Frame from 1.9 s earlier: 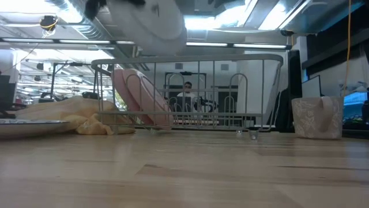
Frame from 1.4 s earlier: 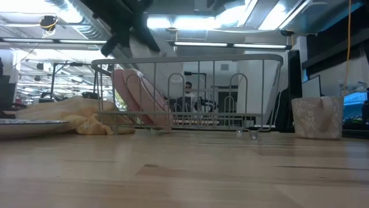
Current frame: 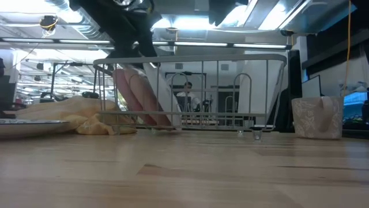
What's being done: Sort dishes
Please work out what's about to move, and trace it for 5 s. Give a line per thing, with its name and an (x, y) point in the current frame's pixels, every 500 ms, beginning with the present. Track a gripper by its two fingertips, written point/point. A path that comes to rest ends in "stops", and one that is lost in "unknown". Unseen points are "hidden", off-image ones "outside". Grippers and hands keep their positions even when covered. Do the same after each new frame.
white plate with blue pattern: (24, 128) (24, 128) (24, 128) (24, 128) (26, 126) (27, 125) (27, 126) (27, 127) (28, 126) (29, 126) (35, 127)
yellow towel: (76, 116) (76, 116) (76, 116) (76, 116) (76, 116) (76, 116) (76, 116) (76, 116) (76, 116) (77, 116) (88, 117)
robot's left gripper: (154, 72)/(161, 68) (141, 61)/(147, 57) (125, 30)/(125, 20) (34, 41)/(26, 26) outside outside outside outside outside outside outside
robot's right gripper: (210, 25)/(216, 26) (212, 25)/(218, 26) outside outside outside outside/(179, 6) outside/(179, 6) outside/(179, 6) outside/(179, 6) outside/(171, 1) outside/(171, 1)

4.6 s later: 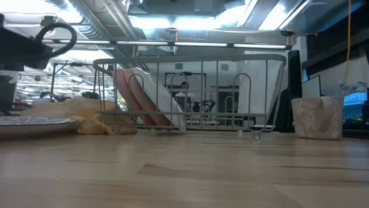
white plate with blue pattern: (30, 126) (34, 125) (34, 119) (32, 122) (32, 124) (32, 126) (33, 128) (38, 128) (39, 127) (34, 122) (28, 117)
yellow towel: (78, 116) (88, 117) (89, 117) (89, 117) (89, 117) (89, 117) (89, 117) (94, 117) stops
robot's right gripper: outside/(171, 1) outside/(170, 1) outside (134, 36)/(143, 40) (136, 62)/(144, 62) (137, 57)/(145, 58) (144, 41)/(151, 43) (145, 35)/(152, 38) (145, 34)/(152, 38) (131, 36)/(140, 34) (91, 91)/(100, 78)

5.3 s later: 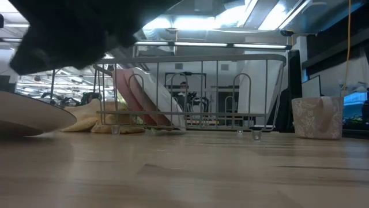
white plate with blue pattern: (24, 114) (24, 124) (24, 131) (25, 131) (26, 131) (28, 130) (31, 130) (32, 129) (32, 129) (35, 128) (40, 126)
robot's right gripper: (24, 70)/(42, 63) (12, 76)/(31, 73) outside/(18, 85) outside/(11, 115) outside/(9, 114) outside/(9, 114) outside/(17, 107) (19, 112)/(37, 105) (15, 108)/(34, 100) (25, 50)/(42, 41) (24, 46)/(42, 37)

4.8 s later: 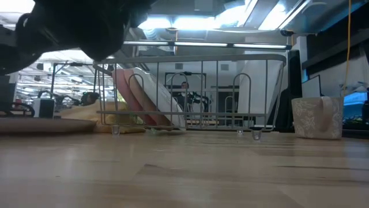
white plate with blue pattern: (39, 126) (40, 127) (40, 128) (40, 128) (40, 128) (40, 128) (41, 128) (44, 125) (45, 120) (40, 117) (34, 112)
robot's left gripper: outside (2, 115)/outside outside outside outside outside outside (13, 121)/(0, 133) (12, 123)/(11, 124) outside outside
robot's right gripper: (25, 47)/(43, 39) (28, 46)/(45, 38) (29, 47)/(46, 38) (29, 47)/(46, 38) (29, 47)/(46, 39) (31, 49)/(47, 40) (32, 50)/(48, 41) (33, 51)/(48, 42) (33, 52)/(49, 43) (41, 58)/(55, 49) (40, 78)/(53, 72)

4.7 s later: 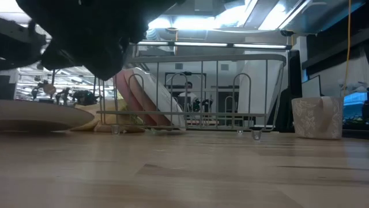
white plate with blue pattern: (38, 116) (32, 110) (32, 106) (32, 106) (31, 100) (31, 94) (32, 86) (32, 77) (30, 70) (26, 66) (24, 64)
robot's right gripper: (50, 65)/(62, 56) (43, 76)/(56, 71) (31, 78)/(43, 74) (29, 71)/(42, 66) (30, 75)/(43, 70) (28, 70)/(40, 65) (0, 63)/(14, 58) (3, 65)/(15, 61) (5, 62)/(9, 61) outside outside

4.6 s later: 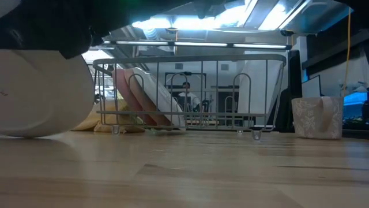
white plate with blue pattern: (25, 65) (24, 64) (23, 64) (21, 64) (22, 61) (13, 55) (40, 24) (93, 12) (148, 22) (184, 42) (183, 64)
robot's left gripper: outside outside outside outside outside outside outside outside outside (190, 26)/(192, 25) (192, 49)/(194, 47)
robot's right gripper: outside outside outside outside outside (54, 9)/(63, 8) outside outside outside outside outside

